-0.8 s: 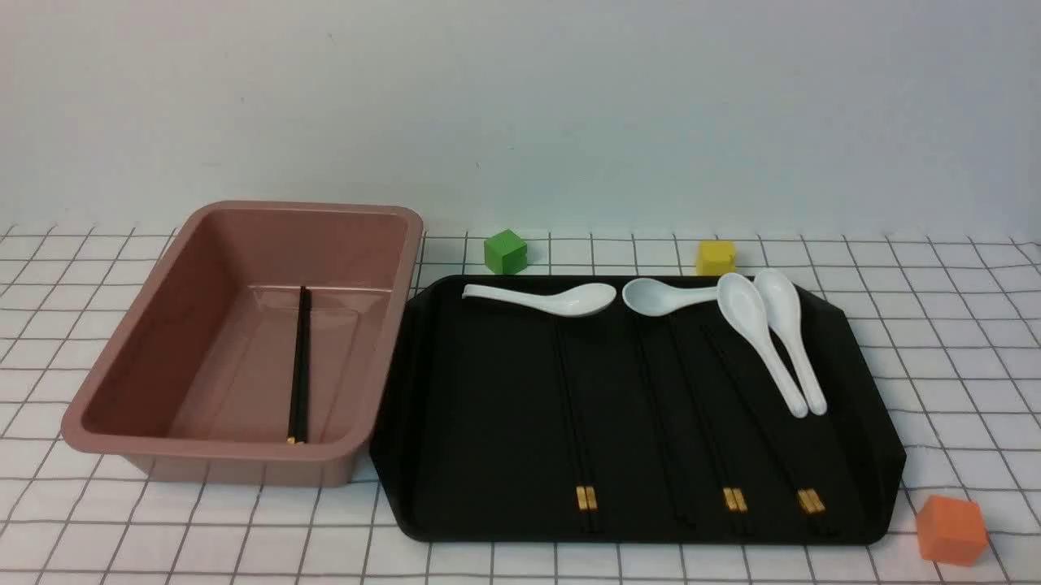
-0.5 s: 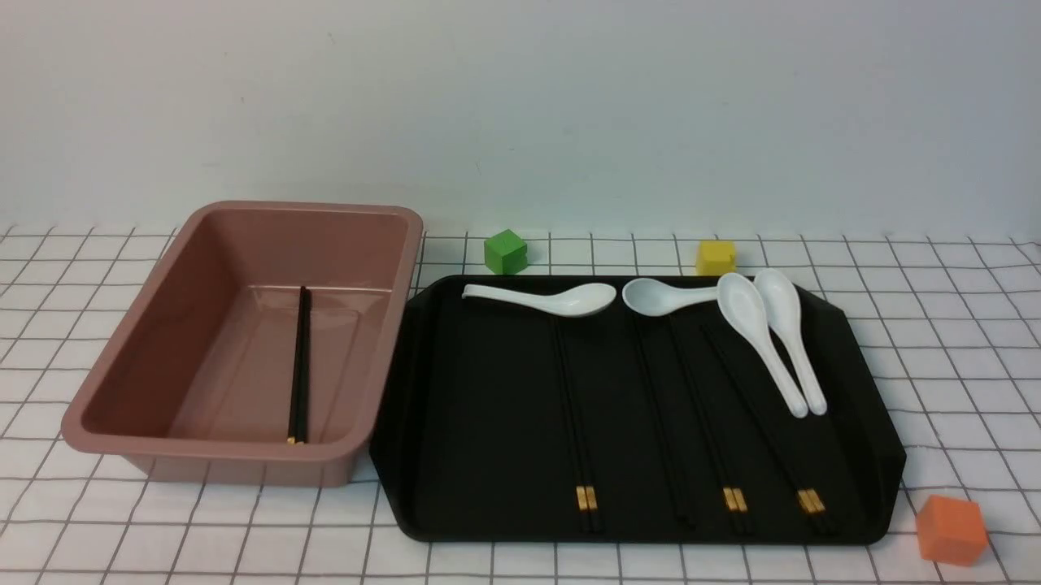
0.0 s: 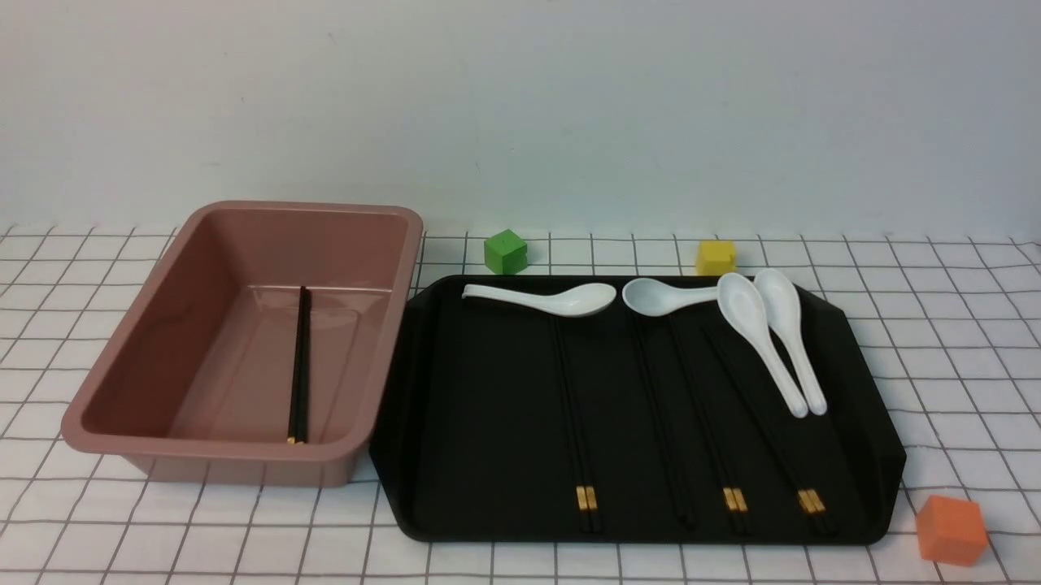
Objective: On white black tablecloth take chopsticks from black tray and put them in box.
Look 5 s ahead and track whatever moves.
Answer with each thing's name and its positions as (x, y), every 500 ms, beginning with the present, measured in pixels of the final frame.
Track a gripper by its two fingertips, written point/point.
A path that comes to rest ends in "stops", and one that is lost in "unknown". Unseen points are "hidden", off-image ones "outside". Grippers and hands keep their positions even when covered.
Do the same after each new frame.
black chopstick with gold band: (569, 418) (569, 418) (569, 418) (569, 418) (569, 418) (569, 418) (575, 417) (583, 416) (591, 415) (457, 342) (288, 251)
black chopstick with gold band: (577, 418) (577, 418) (577, 418) (577, 418) (577, 418) (577, 418) (584, 417) (591, 416) (599, 415) (465, 341) (296, 250)
robot's left gripper: outside outside (133, 568)/(125, 557) (231, 481)/(231, 481) (450, 461)/(450, 461) (599, 422)/(643, 423) (610, 399)/(656, 397) (593, 409)/(636, 410) (591, 412)/(633, 413) (615, 351)/(631, 351) (333, 177)/(350, 173)

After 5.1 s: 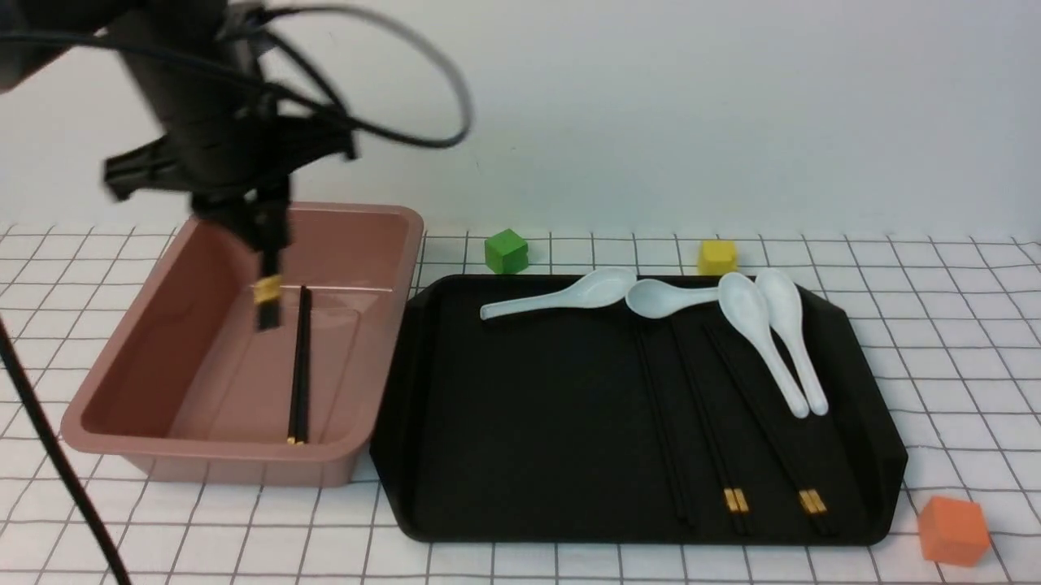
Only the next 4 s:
black chopstick with gold band: (265, 239) (250, 325) (248, 366) stops
black chopstick with gold band: (273, 237) (312, 324) (331, 364) stops
robot's left gripper: (293, 196)/(310, 193) (263, 307)/(294, 304) (201, 256)/(201, 256) (104, 447)/(104, 447) outside outside outside outside outside

